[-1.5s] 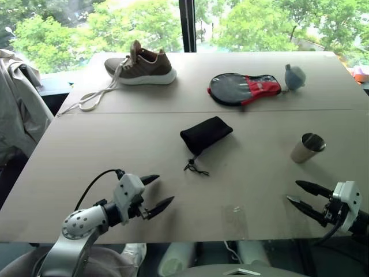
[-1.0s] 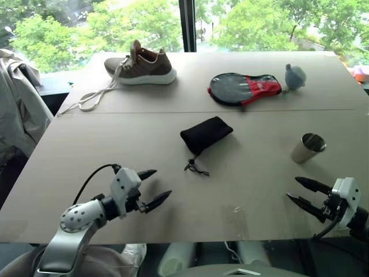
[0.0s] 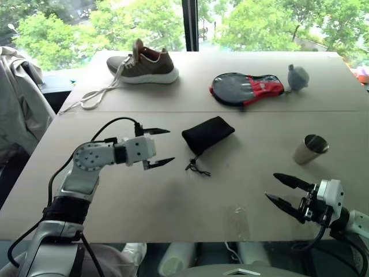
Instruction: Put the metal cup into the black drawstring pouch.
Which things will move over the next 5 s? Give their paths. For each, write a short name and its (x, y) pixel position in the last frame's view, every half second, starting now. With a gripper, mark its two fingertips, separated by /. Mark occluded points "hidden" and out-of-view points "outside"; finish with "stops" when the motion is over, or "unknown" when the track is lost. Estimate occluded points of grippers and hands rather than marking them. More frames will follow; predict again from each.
black drawstring pouch: (206, 134) (205, 133) (205, 131) (210, 122) (216, 113) (214, 105) (214, 98) (219, 96) (222, 96) (222, 95) (215, 92)
metal cup: (308, 148) (308, 148) (308, 148) (308, 148) (307, 146) (305, 133) (304, 115) (251, 87) (239, 91) (236, 96) (235, 99)
left gripper: (170, 132)/(175, 158) (183, 132)/(185, 148) (196, 133)/(195, 137) (206, 121)/(207, 124) (219, 104)/(220, 107) (218, 97)/(219, 99) (219, 90)/(220, 93) (227, 83)/(228, 86) (230, 84)/(231, 86) stops
right gripper: (273, 174)/(265, 193) (272, 173)/(261, 191) (270, 171)/(258, 189) (311, 126)/(290, 141) (312, 138)/(298, 154) (308, 130)/(297, 142) (306, 114)/(299, 121) (256, 89)/(252, 93) (243, 96)/(237, 101) (240, 99)/(235, 104) (239, 102)/(234, 107)

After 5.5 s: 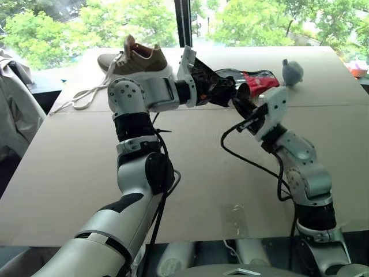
black drawstring pouch: (213, 85) (218, 84) (221, 88) (223, 81) (236, 73) (243, 82) (226, 104) (227, 111) (230, 114) (223, 113) (224, 114)
left gripper: (232, 85)/(233, 88) (237, 87)/(238, 90) (241, 86)/(242, 89) (244, 90)/(246, 93) (247, 96)/(248, 99) (242, 95)/(243, 98) (231, 88)/(232, 91) (229, 97)/(230, 100) (234, 99)/(235, 102) stops
right gripper: (236, 94)/(232, 99) (238, 98)/(234, 102) (232, 110)/(228, 115) (229, 105)/(225, 109) (239, 98)/(234, 102) (239, 105)/(233, 113) (233, 113)/(224, 135) (244, 104)/(239, 112) (241, 111)/(238, 114) (242, 114)/(238, 123) (231, 110)/(228, 117)

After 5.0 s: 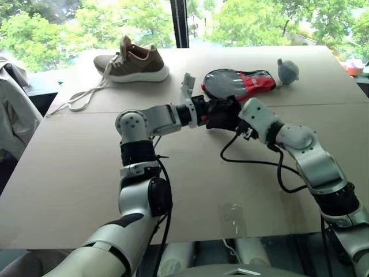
black drawstring pouch: (224, 114) (224, 115) (224, 115) (221, 115) (220, 112) (227, 119) (232, 122) (232, 120) (231, 115) (229, 111) (230, 101)
left gripper: (234, 100)/(235, 103) (233, 102)/(234, 105) (232, 102)/(234, 104) (233, 103)/(234, 106) (235, 107)/(236, 109) (236, 106)/(237, 109) (234, 111)/(235, 113) (232, 109)/(234, 112) (230, 106)/(232, 109) (228, 103)/(230, 106) (236, 81)/(239, 84)
right gripper: (231, 110)/(228, 117) (238, 106)/(231, 115) (238, 104)/(234, 110) (231, 113)/(228, 116) (226, 113)/(223, 116) (234, 107)/(220, 124) (239, 112)/(236, 117) (247, 95)/(247, 98) (252, 68)/(252, 72) (257, 42)/(258, 46) (246, 21)/(247, 25)

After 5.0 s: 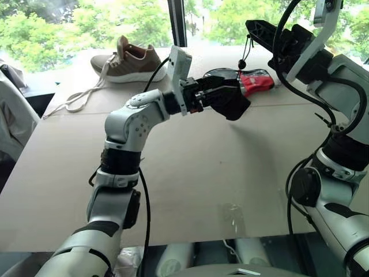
black drawstring pouch: (230, 101) (215, 114) (223, 110) (222, 110) (218, 110) (221, 107) (224, 109) (224, 108) (195, 104) (212, 108) (229, 111)
left gripper: (236, 81)/(239, 84) (228, 58)/(242, 67) (238, 72)/(242, 75) (235, 76)/(238, 78) (228, 84)/(231, 86) (230, 84)/(233, 86) (231, 85)/(234, 87) (229, 90)/(232, 93) (208, 85)/(226, 98) (189, 122)/(204, 136) (169, 159)/(181, 174)
right gripper: (246, 21)/(247, 25) (234, 31)/(235, 35) (235, 28)/(236, 32) (235, 26)/(236, 30) (248, 8)/(249, 12) outside outside outside outside outside (298, 159)/(287, 174)

